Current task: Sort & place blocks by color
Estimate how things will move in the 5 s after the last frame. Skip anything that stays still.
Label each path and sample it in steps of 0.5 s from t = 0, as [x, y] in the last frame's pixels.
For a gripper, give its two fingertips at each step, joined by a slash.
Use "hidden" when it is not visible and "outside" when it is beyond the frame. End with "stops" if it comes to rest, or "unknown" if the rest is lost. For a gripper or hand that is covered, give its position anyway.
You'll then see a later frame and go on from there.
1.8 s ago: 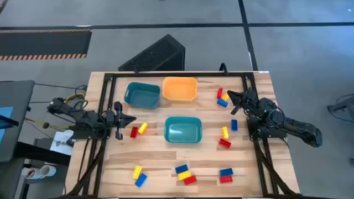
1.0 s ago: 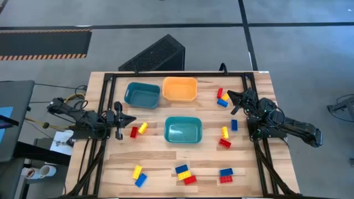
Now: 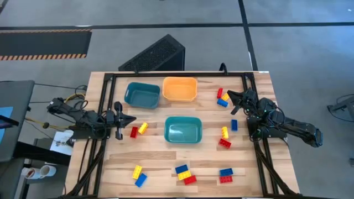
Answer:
robot's left gripper: [136, 119]/[136, 119] [136, 119]/[136, 119] [136, 119]/[136, 119] [136, 119]/[136, 119] [136, 119]/[136, 119] [136, 117]/[136, 117] [134, 112]/[134, 114] [133, 111]/[135, 115] [137, 114]/[140, 122] [137, 113]/[142, 121] [138, 118]/[142, 126]

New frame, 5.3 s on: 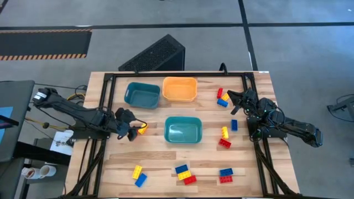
red block: [134, 132] [134, 132] [134, 132] [134, 128] [133, 115] [132, 102] [138, 97] [145, 94] [146, 97] stops
robot's left gripper: [135, 120]/[140, 127] [131, 124]/[136, 130] [130, 126]/[136, 132] [132, 129]/[138, 134] [127, 129]/[131, 132] [133, 100]/[136, 103] [142, 93]/[144, 96] [148, 93]/[150, 95] [143, 91]/[151, 97] [150, 102]/[152, 111] [144, 123]/[143, 130]

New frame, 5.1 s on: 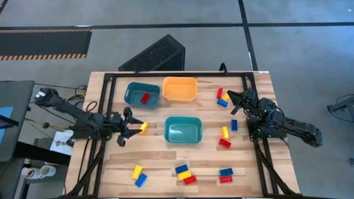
robot's left gripper: [143, 123]/[142, 129] [144, 117]/[144, 123] [143, 113]/[143, 119] [144, 109]/[145, 115] [151, 104]/[151, 108] [148, 96]/[148, 96] [147, 96]/[147, 96] [143, 95]/[143, 95] stops
robot's right gripper: [227, 92]/[228, 91] [227, 92]/[228, 91] [227, 92]/[227, 91] [229, 89]/[229, 89] [232, 85]/[233, 85] [227, 87]/[228, 86] [217, 94]/[219, 92] [214, 105]/[219, 100] [221, 103]/[229, 98] [220, 106]/[226, 101] [219, 108]/[221, 106]

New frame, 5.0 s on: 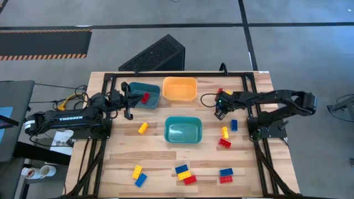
blue block: hidden [195, 113] [185, 124] [175, 135] stops
yellow block: [143, 128] [143, 128] [143, 128] [143, 128] [143, 128] [143, 128] [143, 128] [143, 128] [143, 128] [158, 112] [172, 93]
robot's left gripper: [144, 95]/[144, 95] [144, 96]/[144, 96] [144, 95]/[144, 95] [144, 95]/[144, 95] [143, 94]/[143, 94] [146, 97]/[146, 97] [148, 111]/[148, 111] [141, 123]/[143, 128] [139, 127]/[142, 134] [155, 112]/[155, 115] [172, 95]/[173, 97]
robot's right gripper: [219, 108]/[221, 106] [197, 115]/[198, 112] [188, 129]/[189, 125] [189, 127]/[191, 118] [204, 115]/[207, 109] [210, 111]/[215, 108] [206, 108]/[209, 106] stops

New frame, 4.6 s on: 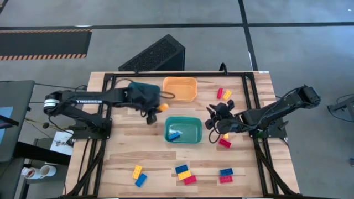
yellow block: [162, 108] [174, 90] stops
robot's left gripper: [162, 108]/[162, 110] [173, 90]/[174, 94] [176, 84]/[177, 90] [165, 97]/[164, 101] [149, 99]/[149, 102] [145, 98]/[145, 101] [144, 98]/[144, 102] [145, 104]/[144, 107] stops
robot's right gripper: [206, 107]/[209, 105] [206, 108]/[209, 105] [206, 108]/[209, 105] [206, 105]/[209, 103] [201, 104]/[204, 103] [190, 109]/[192, 108] [184, 118]/[187, 115] [211, 113]/[215, 112] [216, 122]/[220, 122] [225, 119]/[229, 118] [223, 125]/[227, 124]

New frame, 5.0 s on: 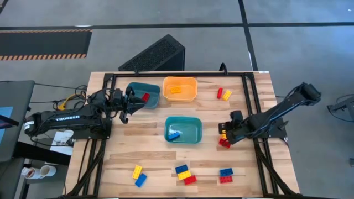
robot's right gripper: [223, 125]/[227, 124] [225, 127]/[228, 127] [223, 141]/[226, 140] [224, 146]/[226, 145] [219, 149]/[226, 142] [220, 150]/[227, 142] [215, 154]/[221, 146] [220, 149]/[228, 141] [221, 149]/[228, 142] [216, 148]/[222, 142] [216, 152]/[220, 147]

